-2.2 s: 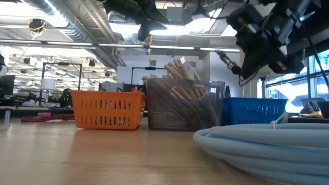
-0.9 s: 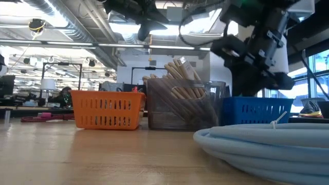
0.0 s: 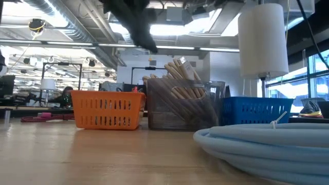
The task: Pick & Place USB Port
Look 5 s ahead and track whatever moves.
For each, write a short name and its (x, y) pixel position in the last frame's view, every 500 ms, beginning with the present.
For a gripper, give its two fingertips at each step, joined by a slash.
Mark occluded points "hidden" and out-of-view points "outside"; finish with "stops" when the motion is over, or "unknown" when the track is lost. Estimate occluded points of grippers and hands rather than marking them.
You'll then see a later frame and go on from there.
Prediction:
coiled beige USB cable: hidden hidden hidden hidden (164, 80) (164, 43) (162, 28) (159, 13) (193, 3) hidden hidden
robot's left gripper: (157, 52)/(157, 50) (161, 96)/(166, 93) (157, 111)/(167, 109) (160, 119)/(169, 117) (166, 94)/(166, 94) (165, 21)/(166, 20) outside (162, 19)/(162, 18) (194, 11)/(194, 10) outside outside
robot's right gripper: (210, 4)/(214, 8) outside outside outside outside outside outside outside outside outside outside

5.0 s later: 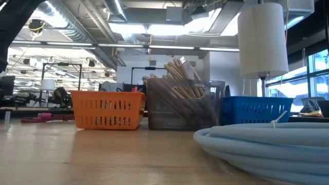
coiled beige USB cable: hidden hidden hidden hidden hidden hidden (216, 11) (204, 43) (187, 73) (184, 80) (203, 86)
orange basket: (108, 110) (108, 110) (108, 110) (108, 110) (108, 110) (108, 110) (108, 110) (107, 110) (101, 110) stops
translucent grey bin: (186, 105) (186, 105) (186, 105) (186, 105) (186, 105) (186, 105) (186, 105) (184, 105) (180, 105) (180, 105) (202, 105)
blue basket: (256, 113) (256, 113) (256, 113) (256, 113) (256, 113) (256, 113) (256, 113) (256, 113) (254, 113) (254, 113) (272, 113)
robot's right gripper: outside outside outside outside outside outside outside (181, 16)/(182, 19) (152, 59)/(153, 62) (148, 63)/(153, 72) (167, 68)/(175, 77)

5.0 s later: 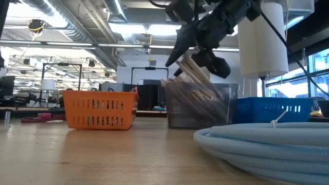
coiled beige USB cable: (203, 86) (207, 83) (207, 84) (207, 85) (207, 85) (207, 85) (207, 85) (207, 85) (207, 85) (191, 84) (185, 84)
translucent grey bin: (202, 105) (204, 105) (204, 105) (204, 105) (204, 105) (204, 105) (204, 105) (204, 105) (204, 105) (188, 105) (181, 105)
blue basket: (272, 113) (276, 113) (276, 113) (276, 113) (276, 113) (276, 113) (276, 113) (276, 113) (276, 113) (258, 113) (252, 113)
robot's left gripper: outside outside outside (134, 0)/outside (133, 1)/outside (107, 34)/(108, 29) (63, 37)/(64, 33) (56, 80)/(56, 79) (53, 92)/(53, 92) (62, 94)/(63, 94) (73, 92)/(73, 92)
robot's right gripper: (167, 68)/(175, 77) (182, 59)/(190, 65) (185, 54)/(194, 61) (198, 55)/(207, 61) (214, 32)/(223, 36) (278, 49)/(281, 49) (300, 61)/(300, 61) (311, 106)/(311, 106) (288, 116)/(288, 116) (267, 119)/(267, 119) (268, 120)/(268, 120)

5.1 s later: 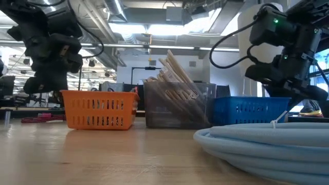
orange basket: (100, 110) (102, 110) (107, 110) stops
robot's left gripper: (66, 96)/(66, 96) (78, 104)/(78, 104) (70, 117)/(70, 117) (42, 54)/(42, 54) outside outside outside outside (8, 66)/(9, 66) outside outside
robot's right gripper: (273, 122)/(273, 122) (271, 100)/(271, 100) (273, 95)/(273, 95) (277, 97)/(277, 97) (281, 99)/(281, 99) (280, 98)/(280, 98) (279, 97)/(279, 97) (278, 97)/(278, 97) (277, 96)/(277, 96) (239, 46)/(239, 46) outside

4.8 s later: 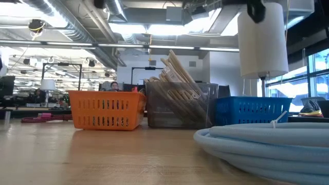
black USB cable: hidden hidden hidden hidden hidden hidden hidden (231, 36) (239, 61) hidden hidden
robot's left gripper: outside outside outside outside outside outside outside (145, 19)/(147, 16) (135, 36)/(136, 32) (138, 31)/(139, 27) (138, 31)/(139, 27)
robot's right gripper: (223, 6)/(223, 6) outside outside outside outside outside (222, 2)/(222, 3) (227, 37)/(228, 38) (240, 79)/(241, 80) (239, 111)/(241, 112) (234, 104)/(246, 108)

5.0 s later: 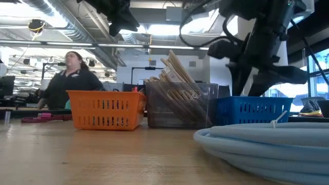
pink braided cable: (49, 118) (49, 118) (49, 118) (49, 118) (49, 118) (49, 118) (51, 116) (71, 93) (116, 36) (125, 40) (133, 52)
robot's left gripper: (138, 31)/(139, 27) (130, 38)/(132, 34) (105, 56)/(107, 53) (68, 83)/(70, 81) (69, 98)/(71, 97) (58, 114)/(60, 113) (57, 122)/(60, 121) (74, 100)/(74, 100) (123, 25)/(123, 25) (129, 43)/(128, 44) (131, 52)/(130, 53)
robot's right gripper: (234, 104)/(246, 108) (230, 48)/(239, 53) outside/(244, 2) outside stops

